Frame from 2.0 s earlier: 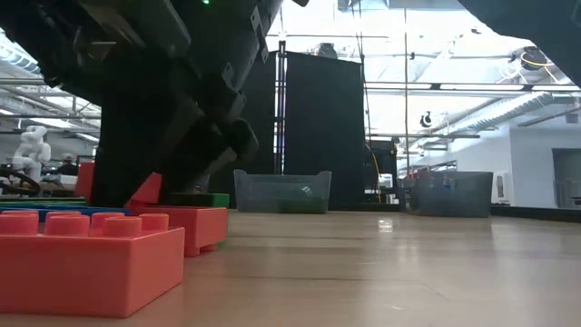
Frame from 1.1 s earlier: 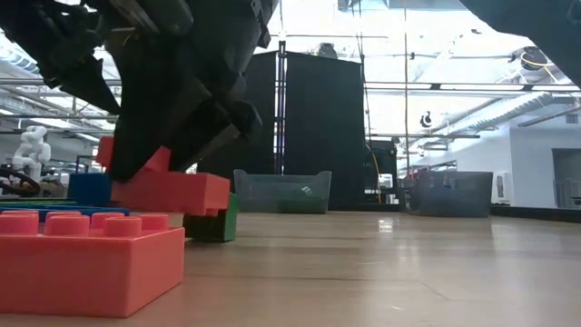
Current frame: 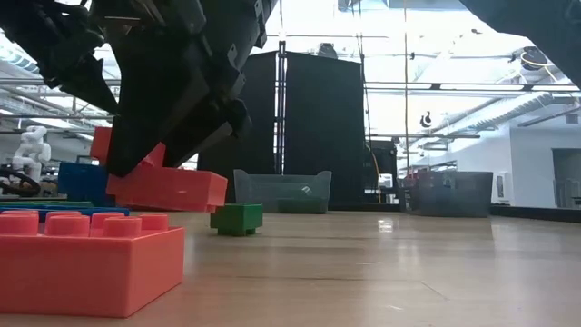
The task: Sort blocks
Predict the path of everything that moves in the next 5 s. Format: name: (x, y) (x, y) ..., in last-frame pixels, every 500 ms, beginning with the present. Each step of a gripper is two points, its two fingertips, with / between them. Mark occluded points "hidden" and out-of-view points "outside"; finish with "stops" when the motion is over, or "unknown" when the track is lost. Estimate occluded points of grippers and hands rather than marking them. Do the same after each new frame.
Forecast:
small red block: (127, 150) (124, 152) (120, 164) (116, 177) (116, 169) (123, 129) (154, 118) (182, 112) (186, 143) (182, 152) (165, 166)
long red block: (167, 189) (165, 192) (166, 204) (168, 218) (169, 227) stops
small blue block: (88, 184) (81, 187) (91, 199) (106, 213) (114, 221) stops
robot's right gripper: (117, 174)/(144, 184) (112, 171)/(139, 183) (107, 173)/(146, 190) (92, 165)/(132, 184) (94, 191)/(119, 200) (100, 180)/(121, 189) (143, 113)/(156, 121) (171, 108)/(181, 113) (180, 128)/(187, 135) (173, 148)/(180, 155) (162, 148)/(175, 157)

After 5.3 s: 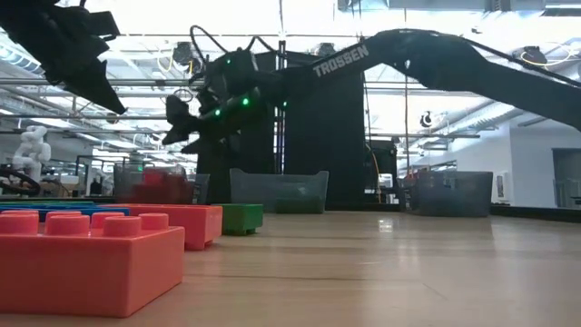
small green block: (237, 220) (237, 220) (237, 220) (237, 220) (237, 220) (237, 220) (237, 220) (237, 220) (240, 218) (249, 216) (237, 180)
robot's right gripper: (162, 141)/(179, 150) (218, 80)/(232, 81) (244, 89)/(256, 95) (221, 95)/(247, 107) (220, 106)/(249, 117) (209, 109)/(248, 122) (221, 147)/(258, 155) (216, 163)/(250, 173) (229, 204)/(265, 205) (236, 232)/(263, 229) (225, 206)/(239, 207)

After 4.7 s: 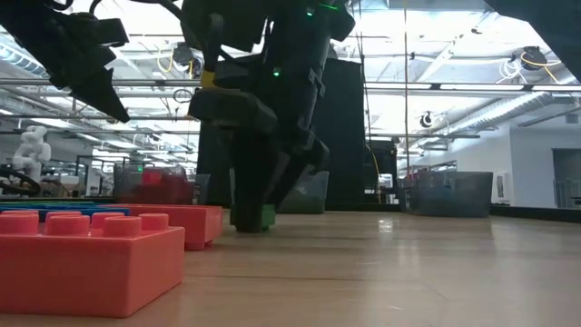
long red block: (169, 227) (169, 227) (169, 227) (169, 227) (169, 227) (169, 227) (169, 227) (169, 227) (169, 227) (190, 226) (218, 209)
small green block: (252, 216) (227, 156) (254, 165) (281, 173) (297, 184) (297, 198) stops
robot's left gripper: (126, 119)/(127, 119) (126, 119)/(127, 119) (124, 121)/(125, 122) (124, 121)/(125, 121) (125, 121)/(125, 121) (125, 121)/(125, 121) (125, 121)/(125, 121) (123, 123)/(124, 123) (119, 128)/(120, 128) stops
robot's right gripper: (245, 231)/(258, 229) (210, 167)/(224, 171) (247, 138)/(255, 139) (284, 159)/(291, 159) (288, 179)/(296, 178) (277, 162)/(297, 167) (235, 46)/(246, 81) (157, 66)/(184, 110) (99, 159)/(156, 189) (185, 243)/(221, 237) (212, 233)/(225, 230)

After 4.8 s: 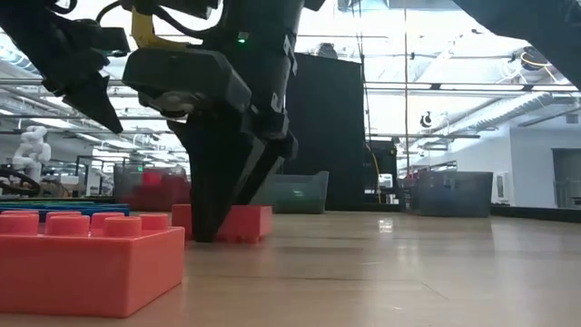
long red block: (221, 223) (212, 187) (203, 150) (195, 124) (195, 137) (194, 149) (191, 156) (184, 171) (176, 186) stops
robot's left gripper: (119, 130)/(119, 130) (119, 130)/(120, 130) (119, 130)/(120, 130) (123, 127)/(124, 127) (127, 124)/(128, 124) (128, 123)/(129, 123) (128, 123)/(129, 123) (128, 123)/(128, 123) (123, 125)/(123, 125) (122, 126)/(122, 126) (120, 129)/(121, 129)
robot's right gripper: (211, 248)/(225, 243) (203, 153)/(215, 156) (179, 102)/(189, 107) (187, 118)/(195, 122) (189, 126)/(197, 131) (186, 143)/(194, 149) (185, 149)/(193, 155) (173, 137)/(189, 146) (203, 82)/(217, 84) (186, 45)/(198, 62) outside/(124, 36)

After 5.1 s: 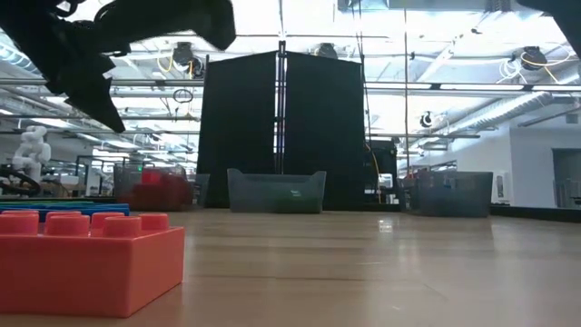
long blue block: (62, 232) (63, 232) (64, 232) (69, 232) (74, 232) (76, 232) (144, 172) (254, 114) (326, 62) (373, 86) (420, 147)
robot's right gripper: outside/(98, 40) outside/(72, 118) outside/(91, 205) (47, 194)/(119, 203) (40, 201)/(115, 210) (42, 261)/(115, 252) (83, 250)/(119, 247) (285, 103)/(292, 106) (316, 61)/(320, 63) (393, 77)/(398, 77) (421, 161)/(430, 162)

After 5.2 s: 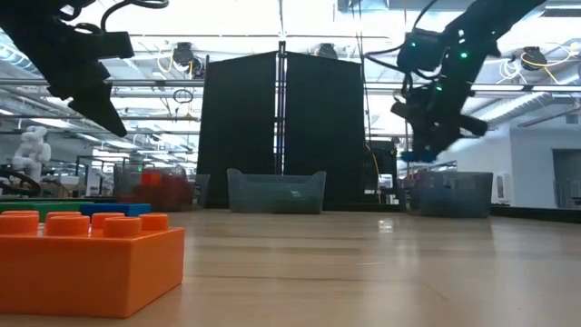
long blue block: (418, 156) (453, 164) (453, 178) (451, 193) stops
robot's right gripper: (415, 163)/(425, 165) (446, 168)/(457, 167) (444, 180)/(459, 178) (430, 169)/(452, 169) (398, 98)/(415, 102) (391, 83)/(407, 89) (386, 81)/(401, 86) (373, 69)/(388, 77) (329, 22)/(337, 41) (260, 33)/(263, 67) (67, 54)/(111, 109)

